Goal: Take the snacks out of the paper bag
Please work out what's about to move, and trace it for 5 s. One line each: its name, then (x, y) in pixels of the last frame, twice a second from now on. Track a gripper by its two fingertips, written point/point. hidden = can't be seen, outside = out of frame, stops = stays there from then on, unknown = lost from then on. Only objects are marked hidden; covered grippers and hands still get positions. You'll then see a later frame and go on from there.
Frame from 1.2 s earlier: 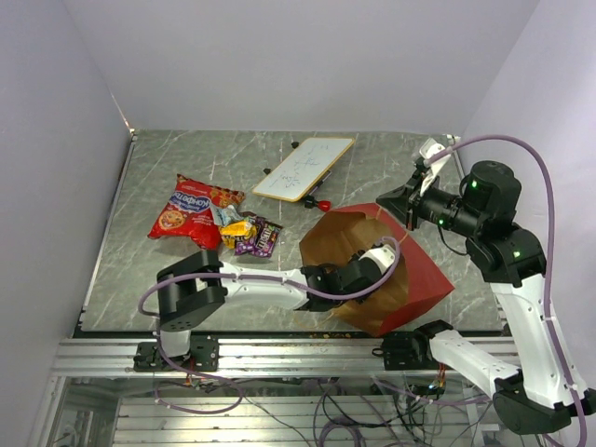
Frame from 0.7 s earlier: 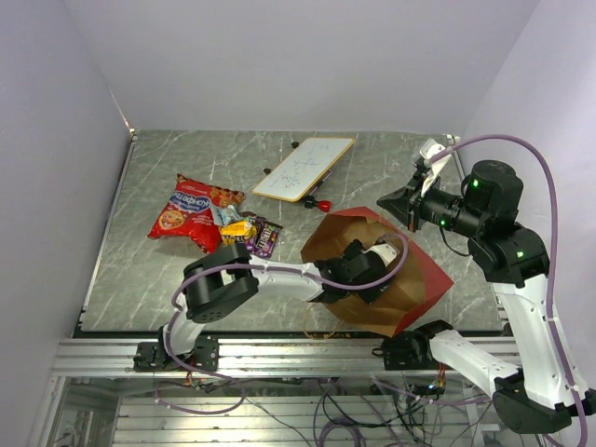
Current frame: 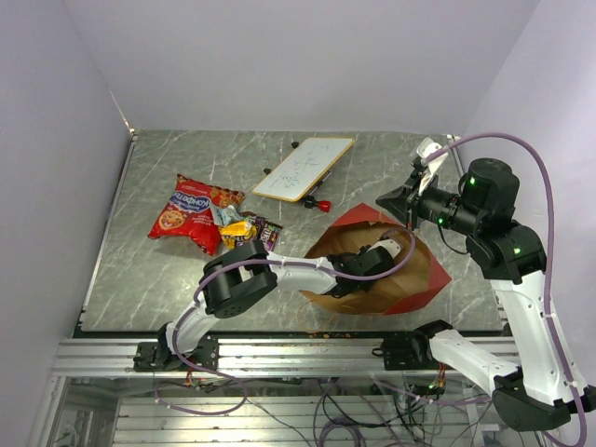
red paper bag: (376, 264) (377, 262) (378, 258) (375, 262) (374, 265) (371, 265) (372, 264) (372, 263) (355, 224) (364, 234) (382, 241)
small silver-blue snack packet: hidden hidden hidden (372, 261) (322, 243) (264, 209) hidden (186, 211) hidden hidden hidden
robot's left gripper: (362, 270)/(369, 277) (364, 270)/(364, 270) (369, 262)/(369, 262) (362, 270)/(362, 270) (323, 265)/(323, 265) (245, 215)/(245, 215) (202, 207)/(202, 207) (190, 221)/(217, 214) (203, 221)/(232, 212) (211, 223)/(241, 218) (215, 222)/(245, 217)
robot's right gripper: (377, 199)/(378, 199) (376, 201)/(377, 200) (375, 208)/(375, 208) (376, 195)/(377, 195) (378, 201)/(378, 200) (377, 200)/(378, 200) (375, 192)/(376, 191) (373, 189)/(373, 188) (382, 154)/(382, 153) (390, 161)/(391, 161) (399, 169)/(400, 170)

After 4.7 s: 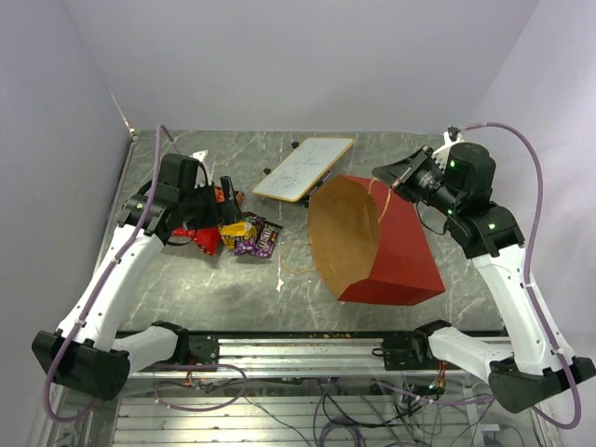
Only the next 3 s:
red paper bag: (371, 243) (388, 240) (400, 237) stops
robot's left gripper: (213, 222)/(243, 218) (216, 222)/(245, 217) (220, 218)/(250, 213) (221, 216)/(250, 210) (219, 189)/(249, 184) (165, 132)/(199, 136) (150, 136)/(186, 136)
robot's right gripper: (376, 170)/(376, 170) (422, 175)/(422, 176) (454, 189)/(460, 190) (438, 178)/(469, 184) (423, 162)/(464, 169) (472, 159)/(504, 164) (466, 154)/(498, 165)

